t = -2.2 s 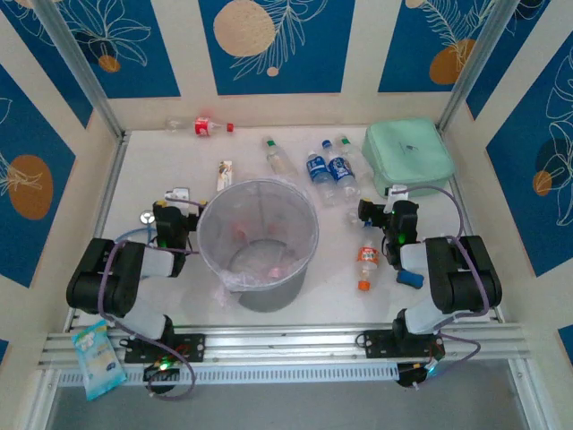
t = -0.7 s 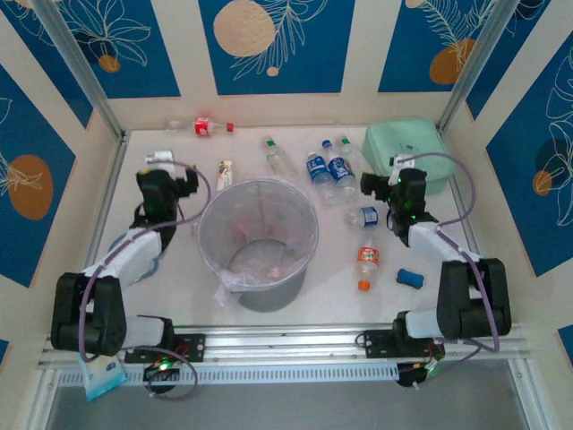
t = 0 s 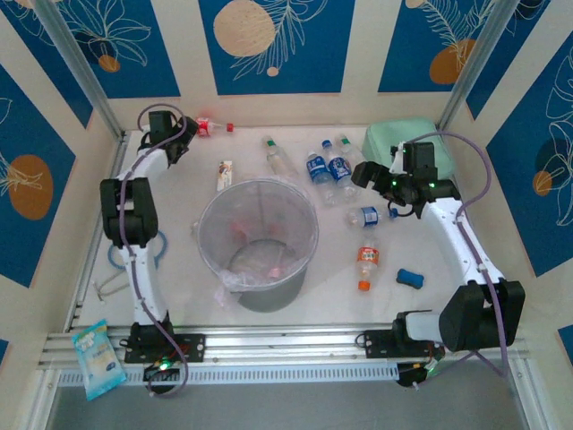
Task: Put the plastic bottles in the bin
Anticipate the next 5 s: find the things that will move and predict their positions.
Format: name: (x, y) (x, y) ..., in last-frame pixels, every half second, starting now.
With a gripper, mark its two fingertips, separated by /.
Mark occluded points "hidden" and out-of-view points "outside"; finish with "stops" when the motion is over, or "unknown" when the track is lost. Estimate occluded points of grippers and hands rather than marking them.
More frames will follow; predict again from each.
red-label cola bottle: (199, 127) (199, 127) (199, 126) (198, 122) (183, 116) (154, 69) (188, 100) (219, 139) (242, 208) (256, 243) (262, 256)
robot's left gripper: (178, 148)/(192, 127) (191, 140)/(190, 117) (191, 135)/(187, 114) (191, 131)/(189, 121) (172, 120)/(171, 111) (142, 71)/(143, 64) (140, 60)/(144, 56) (220, 132)/(226, 133) (255, 203)/(262, 207) (256, 228)/(262, 232) (252, 229)/(272, 240)
robot's right gripper: (358, 176)/(385, 188) (357, 193)/(384, 206) (360, 196)/(388, 209) (365, 198)/(394, 212) (364, 196)/(391, 209) (365, 185)/(390, 197) (361, 190)/(385, 202) (367, 199)/(396, 208) (372, 205)/(402, 214) (374, 210)/(405, 221) (372, 218)/(401, 233)

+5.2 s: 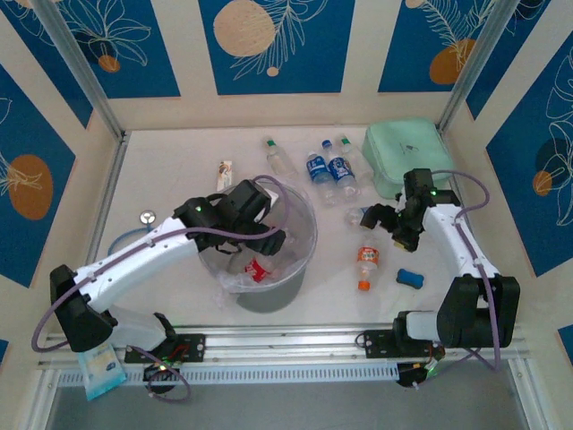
orange-label bottle: (368, 258) (368, 258) (366, 256) (348, 214) (317, 189) (276, 231) (264, 250) (244, 260) stops
robot's left gripper: (249, 224)/(277, 239) (232, 185)/(266, 203) (194, 214)/(225, 222) (210, 215)/(232, 220) (217, 209)/(236, 212) (218, 207)/(235, 209) stops
robot's right gripper: (368, 228)/(396, 243) (357, 250)/(382, 261) (360, 251)/(376, 258) (368, 204)/(380, 210) (313, 180)/(323, 178) (269, 229)/(280, 225) (255, 245)/(272, 239) (259, 229)/(283, 221) (338, 180)/(368, 187) (370, 200)/(392, 224) (364, 208)/(378, 231)

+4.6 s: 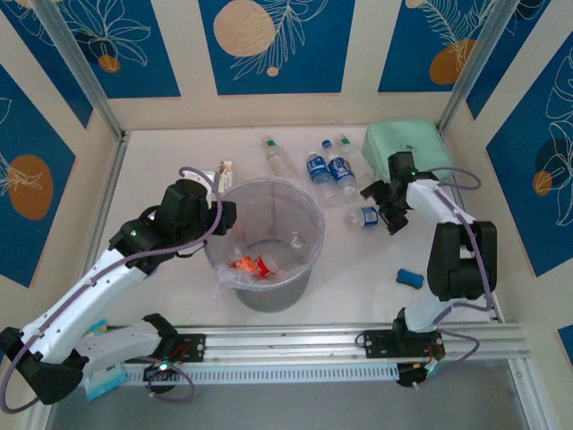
translucent bin with liner: (264, 243) (264, 243) (266, 243) (270, 244) (272, 244) (273, 244) (274, 243) (277, 243) (289, 241) (302, 239) (323, 240)
red-label cola bottle: (271, 260) (271, 260) (272, 260) (275, 262) (277, 262) (278, 262) (279, 262) (281, 261) (293, 260) (304, 258) (323, 258)
orange-label bottle: (244, 260) (244, 260) (245, 260) (248, 260) (250, 260) (251, 260) (253, 261) (256, 262) (268, 261) (279, 260) (299, 259)
small blue-label bottle: (371, 217) (371, 218) (375, 217) (381, 198) (348, 177) (283, 218) (275, 235) (269, 251) (282, 253) (295, 255) (315, 257)
robot's left gripper: (218, 206)/(233, 207) (218, 206)/(232, 207) (219, 206)/(233, 207) (224, 203)/(238, 204) (226, 202)/(238, 203) (228, 201)/(239, 201) (229, 198)/(240, 199) (230, 197)/(240, 197) (231, 199)/(241, 199) (244, 192)/(253, 193) (293, 188)/(304, 190)
robot's right gripper: (368, 201)/(387, 226) (364, 209)/(376, 230) (368, 212)/(377, 227) (382, 197)/(392, 207) (337, 172)/(347, 173) (277, 232)/(288, 227) (272, 262)/(283, 257) (261, 262)/(281, 253) (259, 243)/(287, 226) (330, 186)/(366, 179) (382, 208)/(400, 215)

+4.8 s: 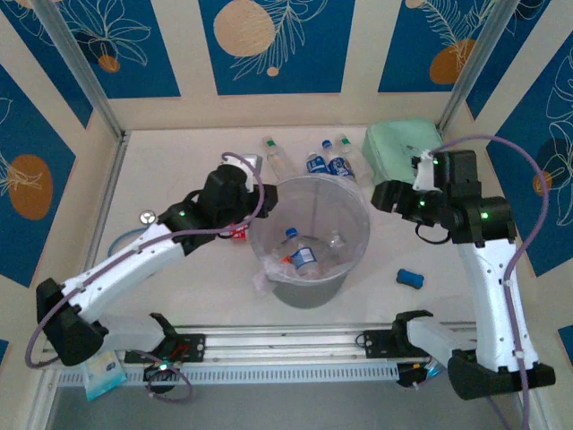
translucent bin with liner: (309, 238) (339, 241) stops
red-label cola bottle: (311, 257) (338, 260) (338, 260) (338, 260) (338, 260) (338, 260) (338, 260) (338, 260) (338, 260) (338, 260) (333, 257)
orange-label bottle: (286, 260) (313, 259) (313, 259) (313, 259) (313, 259) (313, 259) (313, 259) (313, 259) (313, 259) hidden hidden
small blue-label bottle: (303, 256) (329, 258) (329, 258) (329, 258) (329, 258) (329, 258) (329, 258) (329, 258) (329, 258) (332, 265) (328, 272)
red-label cola bottle: (235, 230) (235, 230) (235, 230) (235, 230) (235, 232) (230, 227) (208, 192) (229, 151) (320, 195) (326, 229) (344, 242)
robot's left gripper: (268, 190)/(275, 191) (279, 188)/(311, 195) (192, 216)/(221, 204) (217, 242)/(229, 217) (225, 245)/(231, 221) (225, 241)/(228, 225) (197, 197)/(205, 183) (224, 150)/(237, 142) (315, 190)/(331, 195) (327, 232)/(340, 240) (321, 223)/(346, 244)
robot's right gripper: (376, 197)/(402, 204) (378, 210)/(396, 219) (373, 203)/(396, 213) (373, 209)/(397, 219) (372, 211)/(396, 222) (372, 213)/(396, 223) (376, 204)/(400, 214) (374, 201)/(396, 210) (372, 199)/(394, 209) (370, 196)/(392, 206) (369, 195)/(391, 204)

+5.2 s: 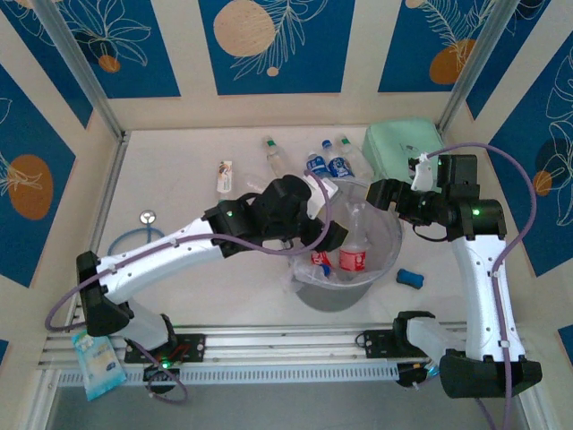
translucent bin with liner: (339, 243) (339, 243) (339, 243) (339, 243) (337, 243) (335, 243) (333, 244) (330, 244) (325, 242) (321, 240) (319, 239)
red-label cola bottle: (330, 255) (330, 254) (330, 254) (329, 254) (328, 254) (327, 254) (325, 255) (322, 255) (319, 251) (316, 249) (313, 248)
small blue-label bottle: (324, 274) (318, 272) (317, 272) (316, 271) (314, 272) (313, 273) (311, 273) (308, 274) (302, 270) (299, 268) (297, 266)
red-label cola bottle: (354, 242) (365, 248) (364, 249) (363, 250) (361, 251) (358, 251) (356, 252) (354, 253) (350, 252) (346, 250) (344, 249)
white-label tea bottle: (225, 189) (225, 189) (225, 189) (225, 189) (225, 189) (225, 189) (223, 188) (217, 185) (211, 168) (263, 165) (307, 202)
robot's left gripper: (323, 212)/(344, 231) (343, 218)/(354, 227) (354, 229)/(364, 237) (296, 178)/(319, 192) (211, 164)/(244, 165) (215, 170)/(243, 169) (212, 183)/(232, 182) (211, 184)/(223, 183) (202, 163)/(214, 161) (249, 146)/(260, 150) (307, 197)/(316, 203)
robot's right gripper: (369, 195)/(391, 204) (369, 195)/(391, 204) (368, 197)/(390, 206) (367, 187)/(387, 197) (364, 193)/(385, 204) (361, 197)/(381, 209) (355, 203)/(373, 213) (371, 210)/(383, 215) (376, 217)/(379, 218) (373, 217)/(376, 218) (369, 215)/(372, 216)

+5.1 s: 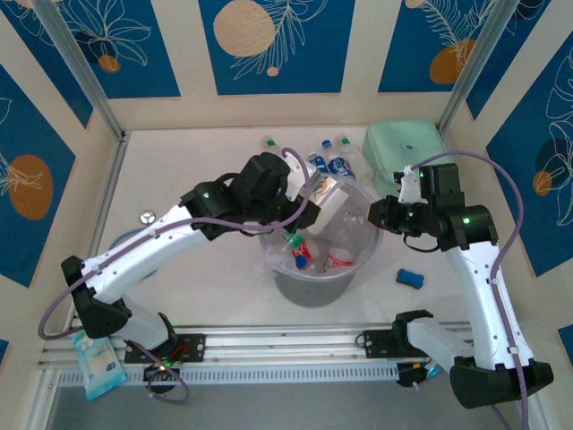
white-label tea bottle: (314, 211) (322, 237) (318, 245) stops
clear bottle with green neck band: hidden hidden hidden (265, 215) (265, 215) (265, 215) (265, 216) (248, 195) (203, 158) (261, 165) (295, 208)
robot's left gripper: (309, 204)/(317, 210) (309, 231)/(322, 239) (311, 226)/(331, 243) (249, 170)/(280, 182) (219, 197)/(244, 184) (249, 220)/(269, 202) (256, 216)/(268, 201) (242, 204)/(253, 189) (187, 153)/(204, 143) (245, 143)/(264, 147) (292, 194)/(311, 206)

